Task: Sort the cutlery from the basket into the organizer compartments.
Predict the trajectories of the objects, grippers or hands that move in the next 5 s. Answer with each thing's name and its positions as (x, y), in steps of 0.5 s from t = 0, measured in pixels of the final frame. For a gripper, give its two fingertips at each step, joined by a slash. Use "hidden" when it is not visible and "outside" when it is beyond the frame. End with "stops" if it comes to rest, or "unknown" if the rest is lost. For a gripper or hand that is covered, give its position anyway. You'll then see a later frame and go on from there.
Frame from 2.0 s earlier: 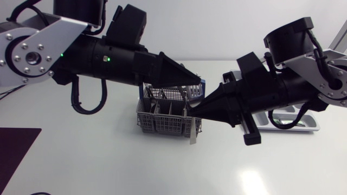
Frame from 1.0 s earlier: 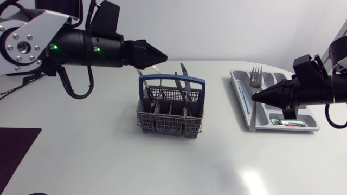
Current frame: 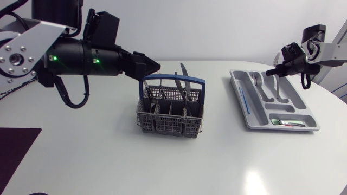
silver fork: (277, 76) (276, 79) (269, 85) (267, 87) (267, 88) (267, 88) hidden (267, 88) stops
robot's left gripper: (149, 68)/(161, 73) (152, 73)/(165, 79) (152, 71)/(165, 77) (149, 68)/(163, 74) (143, 87)/(155, 98) (149, 95)/(160, 106) (144, 98)/(153, 111) (148, 93)/(151, 106) (151, 92)/(152, 104) (153, 94)/(153, 105) (153, 103)/(153, 107)
robot's right gripper: (277, 74)/(277, 74) (275, 82)/(275, 82) (272, 88)/(272, 88) (265, 90)/(271, 89) (259, 83)/(273, 79) (237, 92)/(251, 82) (216, 110)/(228, 94) (204, 117)/(216, 99) (201, 120)/(212, 100) (197, 121)/(207, 101) (197, 122)/(207, 102)

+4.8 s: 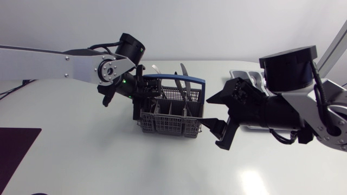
small silver spoon: (153, 110) (152, 106) (151, 98) (162, 90) (179, 93) (192, 96) (193, 96) (195, 96) (203, 97) (227, 102) (269, 115)
robot's left gripper: (153, 99)/(152, 107) (153, 107)/(153, 108) (151, 89)/(151, 89) (154, 78)/(154, 78) (173, 86)/(173, 86) (180, 89)/(180, 89) (182, 89)/(182, 89) (182, 89)/(183, 90) (174, 84)/(187, 91) (142, 58)/(161, 65) (132, 67)/(156, 79)
robot's right gripper: (197, 122)/(207, 102) (197, 121)/(207, 102) (196, 122)/(207, 101) (197, 120)/(209, 97) (186, 110)/(198, 91) (185, 102)/(192, 92) (186, 97)/(187, 95) (187, 97)/(187, 97) (186, 104)/(186, 104) (218, 111)/(218, 111) (260, 123)/(260, 123)

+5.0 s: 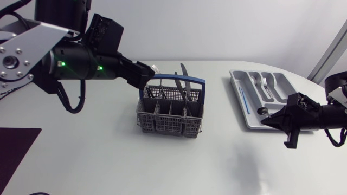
small silver spoon: (269, 115) (284, 115) (292, 121) stops
silver table knife: (188, 91) (188, 91) (188, 91) (188, 91) (188, 91) (188, 91) (188, 91) (193, 98) (195, 109) (192, 117) (191, 119)
grey cutlery basket with blue handle: (171, 108) (171, 108) (171, 108) (171, 108) (171, 108) (171, 108) (171, 108) (170, 112) (170, 117) (168, 119) (168, 120)
robot's left gripper: (132, 67)/(156, 79) (129, 77)/(152, 90) (127, 85)/(149, 99) (121, 93)/(141, 108) (122, 103)/(131, 109) (135, 119)/(135, 119) (144, 129)/(144, 129) (141, 120)/(141, 120) (141, 109)/(141, 109) (139, 106)/(139, 106) (141, 105)/(141, 105)
robot's right gripper: (260, 123)/(260, 123) (283, 121)/(283, 121) (286, 124)/(286, 122) (282, 125)/(284, 109) (243, 113)/(246, 104) (214, 95)/(215, 95) (197, 89)/(197, 89) (197, 100)/(197, 100) (200, 123)/(200, 123) (197, 131)/(197, 131) (200, 129)/(200, 129)

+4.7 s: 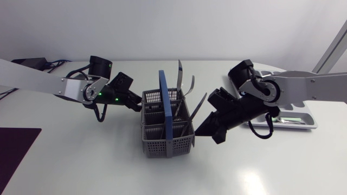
silver table knife: (191, 119) (191, 119) (191, 119) (191, 118) (189, 117) (187, 116) (183, 116) (187, 112) (206, 89) (249, 63) (290, 61)
robot's left gripper: (144, 103)/(144, 103) (136, 103)/(136, 103) (131, 104)/(131, 104) (130, 109)/(130, 109) (132, 110)/(132, 110) (132, 110)/(132, 110) (131, 111)/(131, 111) (130, 110)/(130, 110) (131, 111)/(131, 111) stops
robot's right gripper: (194, 136)/(194, 136) (204, 125)/(206, 123) (196, 116)/(203, 113) (188, 119)/(196, 116) (186, 122)/(191, 120) (181, 118)/(185, 116) (179, 122)/(181, 121) (183, 121)/(183, 121) (194, 104)/(194, 104) (241, 64)/(241, 64) (286, 66)/(286, 66)

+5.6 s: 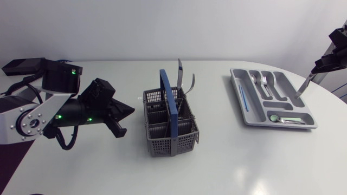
silver fork: (267, 87) (267, 87) (267, 87) (267, 87) (269, 89) (272, 92) (275, 95) stops
small silver spoon: (292, 121) (292, 121) (292, 121) (292, 121) (290, 124) (288, 128) (286, 131) stops
silver table knife: (316, 70) (317, 75) (314, 79) (306, 84) (303, 91) (300, 98) (298, 105) (298, 105) (295, 105) stops
grey cutlery organizer tray: (271, 99) (271, 99) (271, 99) (271, 99) (272, 101) (274, 104) (275, 107) stops
robot's right gripper: (311, 74)/(311, 74) (314, 79)/(314, 79) (309, 84)/(309, 84) (301, 88)/(301, 88) (297, 85)/(297, 85) (287, 101)/(287, 101) (290, 100)/(290, 100) (295, 101)/(295, 101) (283, 100)/(296, 105) (285, 90)/(301, 97) (260, 91)/(276, 91)

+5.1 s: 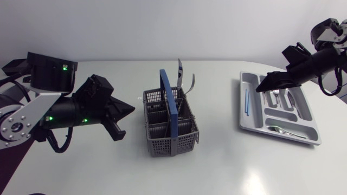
robot's left gripper: (135, 113)/(135, 113) (142, 116)/(142, 116) (150, 116)/(150, 116) (152, 115)/(152, 115) (151, 114)/(151, 114) (151, 115)/(151, 115) (151, 115)/(151, 115) (151, 115)/(151, 115) (151, 115)/(151, 115) (155, 124)/(155, 124) (154, 125)/(154, 125)
robot's right gripper: (254, 92)/(270, 91) (219, 102)/(232, 96) (197, 106)/(214, 102) (178, 101)/(200, 100) (167, 107)/(189, 105) (164, 104)/(184, 103) (166, 105)/(183, 105) (165, 106)/(174, 105) (168, 108)/(171, 108) (170, 109)/(170, 109) (178, 101)/(178, 101)

